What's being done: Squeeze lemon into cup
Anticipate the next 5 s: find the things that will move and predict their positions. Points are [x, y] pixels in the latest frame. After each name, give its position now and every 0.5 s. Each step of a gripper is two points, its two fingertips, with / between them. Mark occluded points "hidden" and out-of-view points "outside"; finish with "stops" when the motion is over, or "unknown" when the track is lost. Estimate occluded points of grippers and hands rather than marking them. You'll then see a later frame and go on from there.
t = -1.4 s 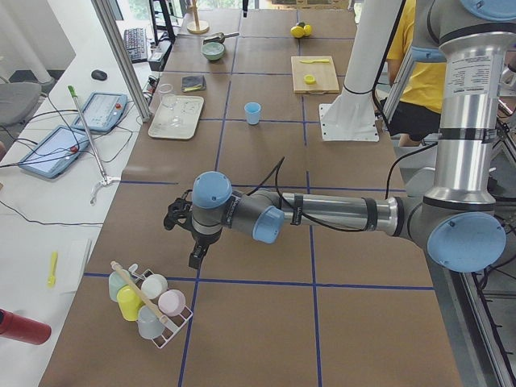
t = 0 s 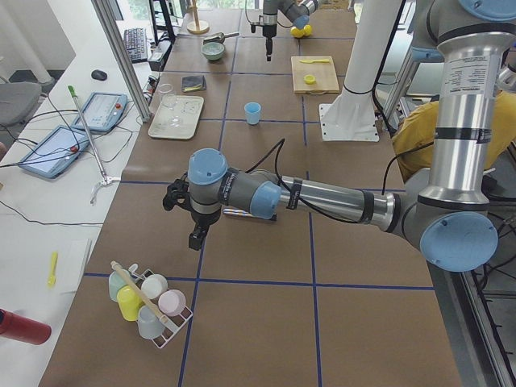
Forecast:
robot's left gripper: [198, 245]/[211, 221] [199, 239]/[213, 215] [201, 232]/[216, 210] [202, 234]/[217, 212] stops
robot's right gripper: [270, 64]/[269, 59] [291, 73]/[290, 66] [300, 76]/[298, 69] [303, 80]/[300, 71] [307, 83]/[304, 73] stops

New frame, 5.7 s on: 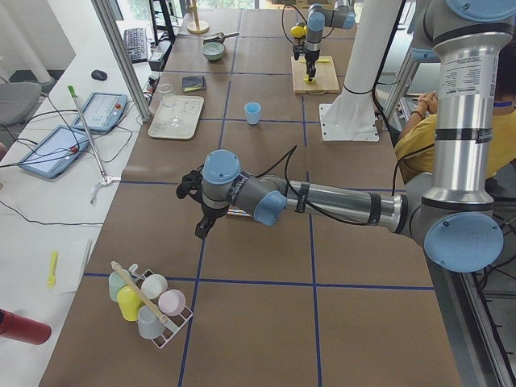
yellow lemon slice: [310, 78] [309, 78] [309, 77] [308, 76] [307, 74] [300, 73] [284, 78] [267, 82] [251, 95] [251, 101] [252, 105]
robot's right gripper: [308, 82]/[306, 77] [307, 79]/[307, 77] [307, 78]/[307, 77] [306, 77]/[305, 76] [305, 75]/[304, 73] [305, 67]/[305, 66] [296, 76]/[296, 74] [269, 80]/[269, 79] [250, 94]/[250, 93] [249, 100]/[249, 99] [252, 104]/[252, 103]

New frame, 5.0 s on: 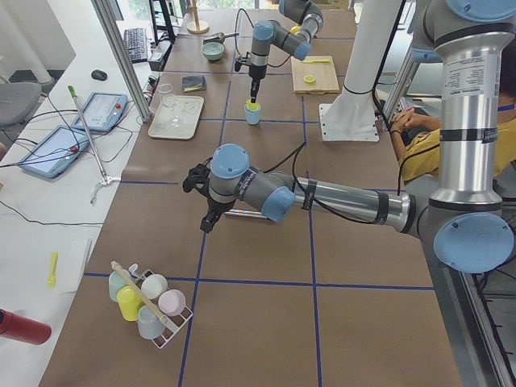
steel muddler with black tip: [250, 214] [250, 214] [250, 214] [250, 214] [250, 214] [250, 214] [250, 213] [250, 210] [249, 206] [250, 162] [249, 121]
robot's left gripper: [209, 228]/[225, 207] [211, 229]/[227, 207] [212, 229]/[227, 207] [213, 231]/[227, 208] [223, 222]/[233, 201] [230, 218]/[236, 199] [231, 222]/[238, 204] [233, 221]/[237, 211] [233, 206]/[235, 201] [229, 165]/[232, 160] [237, 110]/[241, 106]
robot's right gripper: [252, 104]/[252, 103] [251, 106]/[252, 104] [250, 108]/[251, 104] [248, 106]/[250, 99] [243, 79]/[245, 72] [241, 61]/[241, 53] [241, 58]/[241, 51] [241, 58]/[241, 51] [242, 58]/[241, 51] [241, 57]/[241, 50] [239, 52]/[239, 45]

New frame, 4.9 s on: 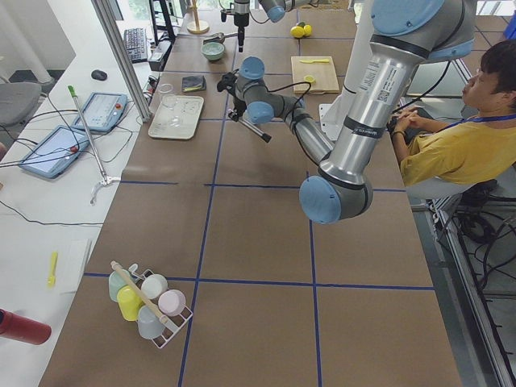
steel muddler with black tip: [250, 127] [246, 103] [242, 79] [242, 78] [244, 87] [244, 87] [245, 81] [245, 76] [231, 95] [214, 119] [216, 147]
robot's left gripper: [234, 122]/[238, 118] [233, 76]/[237, 72] [230, 61]/[235, 58] [236, 69]/[240, 66] [236, 77]/[240, 74] [236, 85]/[239, 82] [238, 87]/[242, 83] [238, 65]/[242, 62] [227, 66]/[231, 63] [204, 103]/[208, 102] [194, 144]/[198, 141]
robot's right gripper: [240, 53]/[240, 46] [238, 49]/[238, 42] [238, 47]/[238, 40] stops

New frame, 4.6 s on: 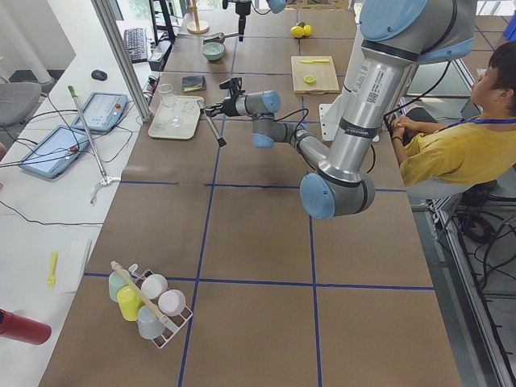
steel muddler with black tip: [211, 123] [217, 153] [223, 182] [232, 194] [240, 206] [248, 217] stops
robot's left gripper: [201, 111]/[205, 109] [195, 152]/[199, 149] [208, 183]/[211, 178] [228, 208]/[230, 202] [233, 220]/[233, 214] [233, 222]/[233, 216] [235, 221]/[235, 215] [234, 221]/[237, 203] [229, 214]/[235, 195] [212, 231]/[224, 210] [210, 262]/[222, 236]
robot's right gripper: [240, 43]/[241, 36] [239, 43]/[240, 37] [239, 44]/[240, 37] [239, 43]/[240, 37] [239, 43]/[240, 37] [239, 43]/[240, 36] [239, 43]/[240, 36] [239, 42]/[240, 36] [236, 34]/[237, 27] [235, 19]/[234, 12] [237, 14]/[237, 7]

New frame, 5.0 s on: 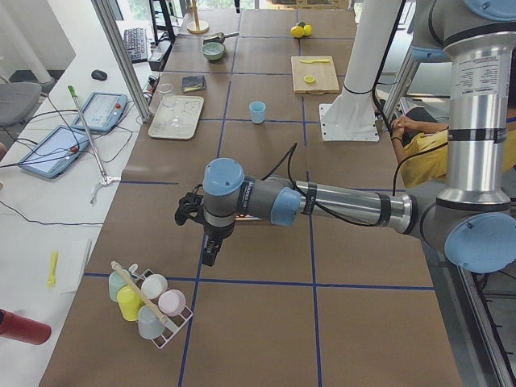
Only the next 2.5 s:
robot's left gripper: [211, 263]/[223, 237] [223, 287]/[232, 259] [214, 279]/[225, 252] [223, 273]/[232, 246] [225, 274]/[233, 246] [216, 268]/[225, 241]
robot's right gripper: [237, 14]/[237, 7] [240, 15]/[240, 8] [245, 16]/[246, 9] [250, 18]/[251, 11] stops

